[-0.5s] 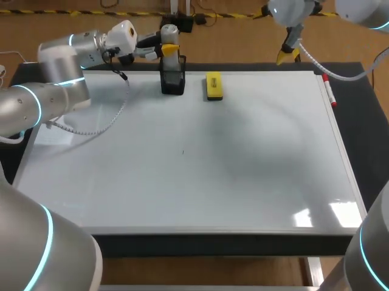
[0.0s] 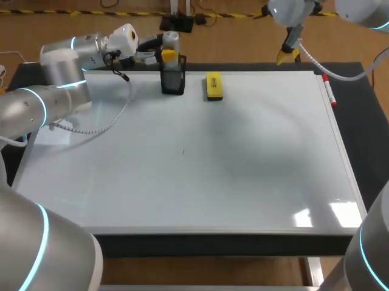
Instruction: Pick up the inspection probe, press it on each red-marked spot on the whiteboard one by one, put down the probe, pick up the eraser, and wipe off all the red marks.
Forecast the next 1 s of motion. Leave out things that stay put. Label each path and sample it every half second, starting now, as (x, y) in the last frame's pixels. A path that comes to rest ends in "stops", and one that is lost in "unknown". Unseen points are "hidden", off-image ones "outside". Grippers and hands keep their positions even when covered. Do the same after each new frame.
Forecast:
robot's left gripper: (175, 43) (170, 39) (158, 38)

